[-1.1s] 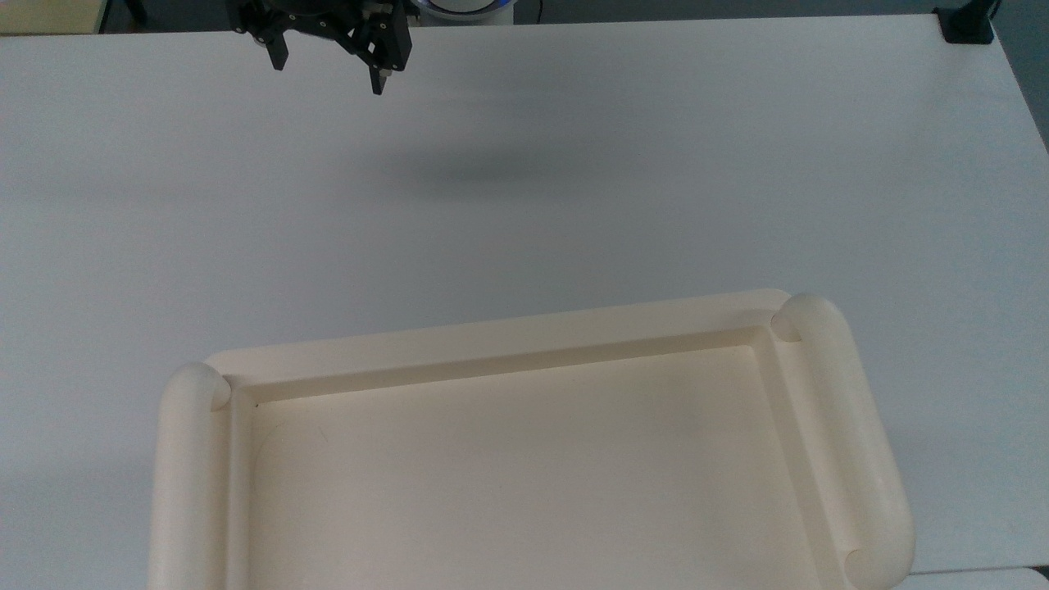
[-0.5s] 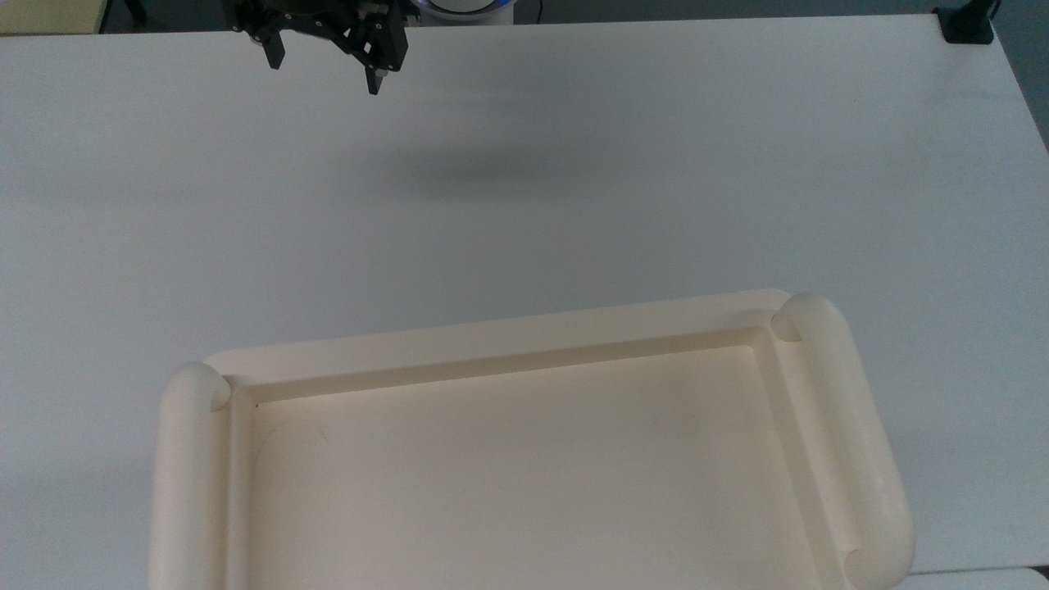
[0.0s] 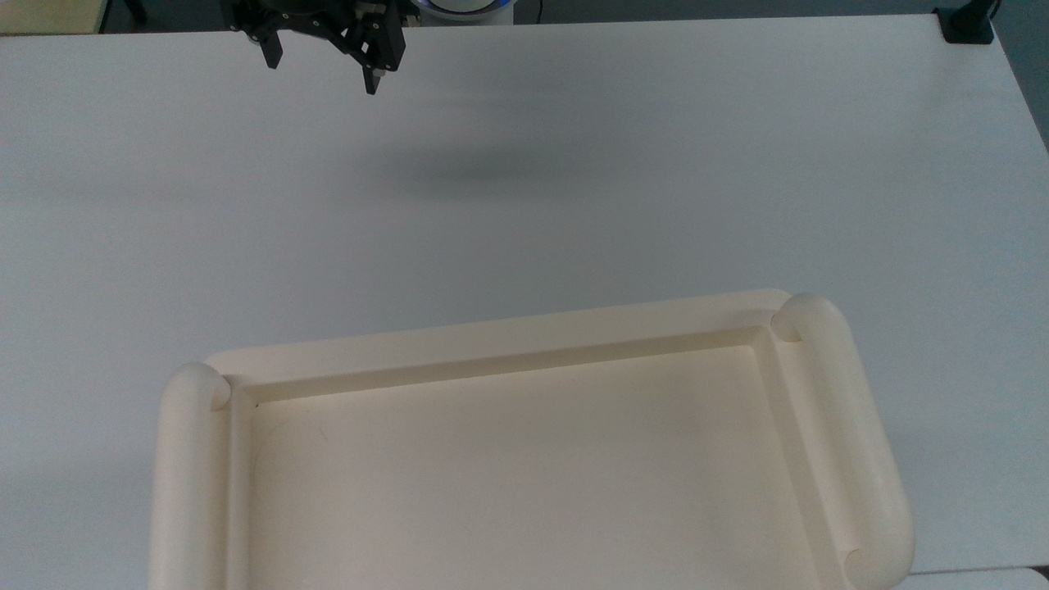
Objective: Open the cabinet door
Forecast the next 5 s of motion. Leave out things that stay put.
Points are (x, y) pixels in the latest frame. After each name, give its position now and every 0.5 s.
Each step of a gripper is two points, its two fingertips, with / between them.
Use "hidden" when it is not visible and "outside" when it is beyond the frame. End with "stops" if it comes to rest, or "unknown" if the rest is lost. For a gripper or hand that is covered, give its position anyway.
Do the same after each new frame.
cream cabinet door: hidden hidden hidden hidden hidden hidden hidden hidden hidden (461, 321) (368, 272)
gripper: (284, 68)/(372, 92) (336, 133)/(431, 150) (461, 235)/(572, 242) (552, 288)/(667, 292) (588, 340)/(686, 342) (620, 355)/(696, 355) (645, 364)/(690, 364) (649, 367)/(678, 367) (636, 335)/(662, 335) (527, 219)/(574, 223) (315, 69)/(410, 89)

